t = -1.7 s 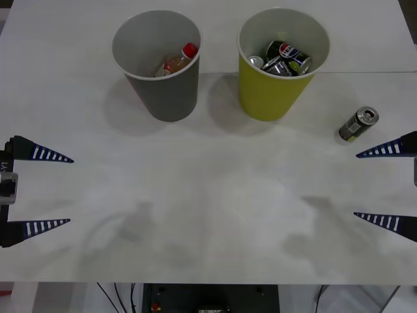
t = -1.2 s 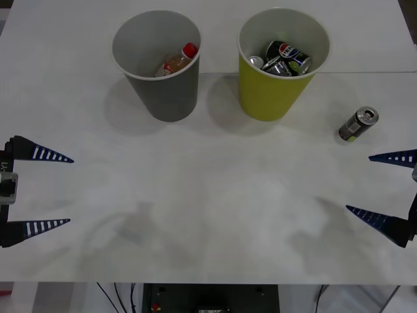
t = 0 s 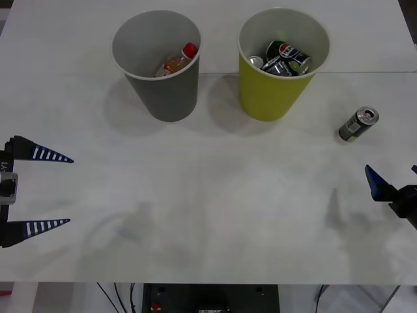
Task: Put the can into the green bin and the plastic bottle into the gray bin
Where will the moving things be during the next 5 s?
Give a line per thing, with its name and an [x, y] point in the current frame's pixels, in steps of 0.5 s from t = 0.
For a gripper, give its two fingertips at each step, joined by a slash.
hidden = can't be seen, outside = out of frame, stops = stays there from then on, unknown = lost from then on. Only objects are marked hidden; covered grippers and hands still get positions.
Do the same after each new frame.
black soda can: [358, 124] [358, 124] [358, 124] [358, 124] [358, 124] [358, 124] [357, 124] [353, 125] [349, 127] [350, 127] [372, 119]
right gripper: [412, 167]/[367, 165] [404, 160]/[360, 157] [396, 153]/[352, 148] [388, 142]/[345, 138] [381, 129]/[338, 126] [376, 119]/[337, 116] [369, 116]/[343, 114] [362, 117]/[340, 118] [354, 119]/[334, 122] [352, 119]/[335, 125] [371, 113]/[355, 120]

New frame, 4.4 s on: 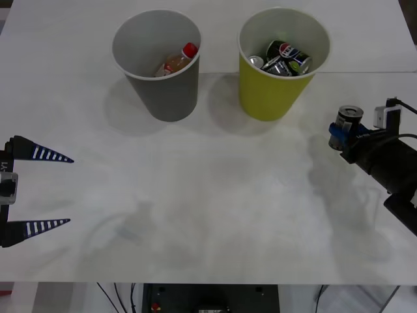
black soda can: [345, 128] [367, 121] [389, 113] [408, 104] [379, 63] [347, 27] [308, 20] [295, 31] [289, 51] [286, 63] [286, 63]
right gripper: [349, 120]/[330, 126] [367, 114]/[351, 121] [385, 109]/[372, 116] [401, 101]/[390, 109] [368, 61]/[359, 71] [335, 25]/[327, 37] [299, 18]/[291, 28] [288, 25]/[280, 35] [309, 11]/[292, 32] [343, 14]/[319, 51] [369, 56]/[350, 109]

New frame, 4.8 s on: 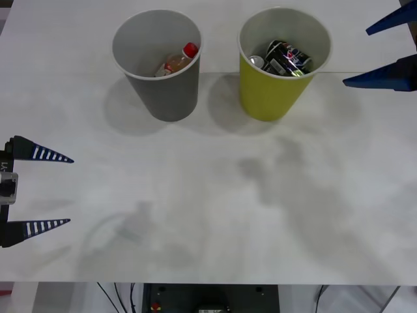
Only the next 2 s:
right gripper: [366, 31]/[343, 82] [373, 93]/[362, 151] [376, 146]/[375, 210] [369, 166]/[368, 229] [363, 171]/[362, 233]

